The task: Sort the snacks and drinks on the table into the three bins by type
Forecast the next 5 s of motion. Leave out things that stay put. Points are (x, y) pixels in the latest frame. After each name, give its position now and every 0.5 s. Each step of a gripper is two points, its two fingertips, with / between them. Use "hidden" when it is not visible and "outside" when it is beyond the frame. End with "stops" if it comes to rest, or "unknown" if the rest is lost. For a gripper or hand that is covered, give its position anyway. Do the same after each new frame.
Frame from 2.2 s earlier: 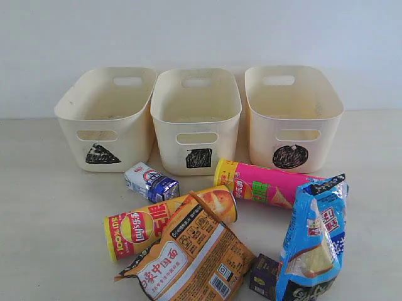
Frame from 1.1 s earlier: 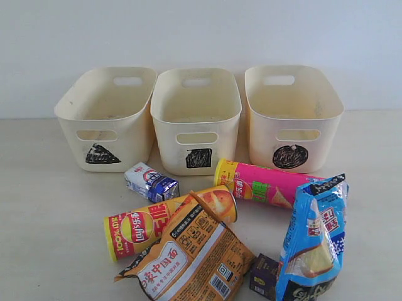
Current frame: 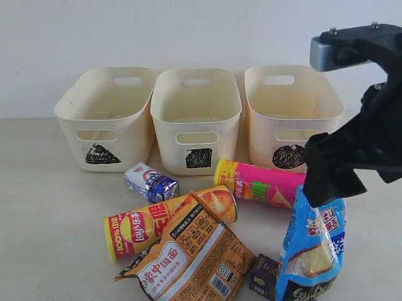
blue snack bag: (313, 241) (313, 231) (313, 221) (312, 181) (307, 56) (297, 71) (291, 99) (280, 122) stops
robot's right gripper: (310, 199)/(375, 179) (276, 239)/(337, 220) (271, 253)/(315, 237) (309, 196)/(329, 189) (294, 50)/(312, 36) (294, 73)/(308, 65) (285, 97)/(295, 93) (275, 94)/(321, 78) (317, 62)/(319, 62) (336, 122)/(336, 122) (283, 152)/(283, 152)

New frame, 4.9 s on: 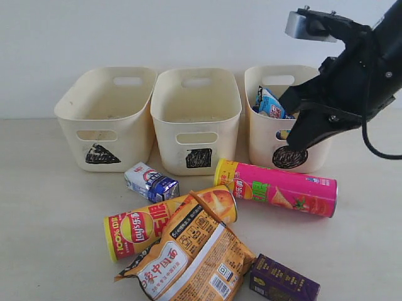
orange noodle bag: (192, 257) (192, 257) (192, 257) (192, 257) (190, 258) (189, 258) (187, 258) (171, 221) (207, 128) (249, 93) (290, 76)
yellow chip can: (170, 222) (170, 222) (170, 222) (170, 222) (170, 219) (170, 216) stops
robot's right gripper: (290, 145)/(290, 145) (239, 236)/(239, 236) outside/(180, 269) outside/(208, 260) outside/(201, 252) outside/(206, 253) (159, 288)/(190, 254) (139, 227)/(169, 205) (182, 139)/(212, 114) (258, 50)/(281, 28) (277, 76)/(293, 62)

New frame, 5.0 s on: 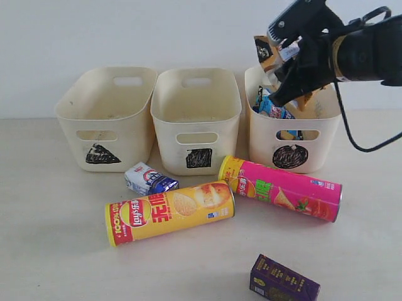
orange noodle bag: (290, 76) (284, 99) (288, 107) stops
purple drink carton: (285, 281) (285, 281) (285, 281) (285, 281) (285, 281) (285, 281) (285, 281) (285, 281) (278, 265) (243, 186) (209, 107)
robot's right gripper: (277, 76)/(293, 62) (267, 98)/(280, 86) (274, 93)/(305, 71) (322, 47)/(323, 46) (309, 157)/(310, 157) (292, 267)/(293, 266) outside/(303, 277) (268, 297)/(285, 262) outside/(288, 283) (265, 252)/(272, 238) (210, 110)/(220, 99)

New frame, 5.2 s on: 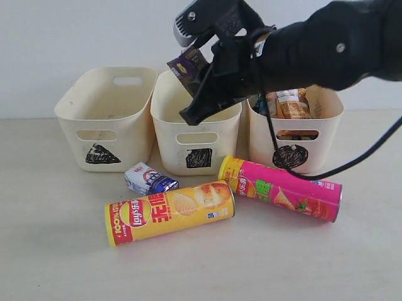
purple drink carton: (195, 76) hidden (200, 133) (193, 133) stops
robot's right gripper: (192, 90)/(203, 80) (209, 82)/(220, 75) (193, 100)/(217, 85) (208, 88)/(208, 88) (244, 152)/(244, 152) (297, 200)/(298, 199) (367, 176)/(367, 176) (395, 172)/(395, 172) outside outside outside

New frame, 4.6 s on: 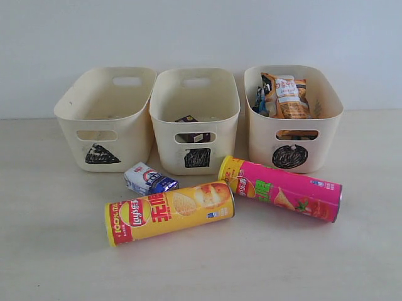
yellow chip can: (170, 213) (170, 213) (170, 213) (170, 213) (170, 213) (170, 213) (170, 213) (172, 214) (175, 214) (160, 190) (143, 131)
robot's left gripper: outside outside outside outside (47, 90)/(49, 92) (140, 187)/(148, 204) (154, 193)/(175, 239) (162, 194)/(181, 238) (165, 202)/(180, 235) (150, 181)/(165, 217) (135, 116)/(153, 156)

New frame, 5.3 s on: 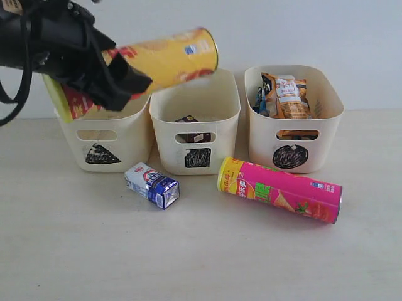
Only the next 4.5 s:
yellow chip can: (132, 72) (95, 28) (102, 59) (121, 115) (120, 122) stops
robot's left gripper: (113, 47)/(145, 80) (68, 5)/(108, 16) (78, 60)/(113, 61) (94, 73)/(133, 74) (117, 48)/(120, 48) (191, 99)/(192, 102) (257, 156)/(257, 159) (282, 161)/(274, 205) (292, 161)/(294, 206) (283, 171)/(281, 212)

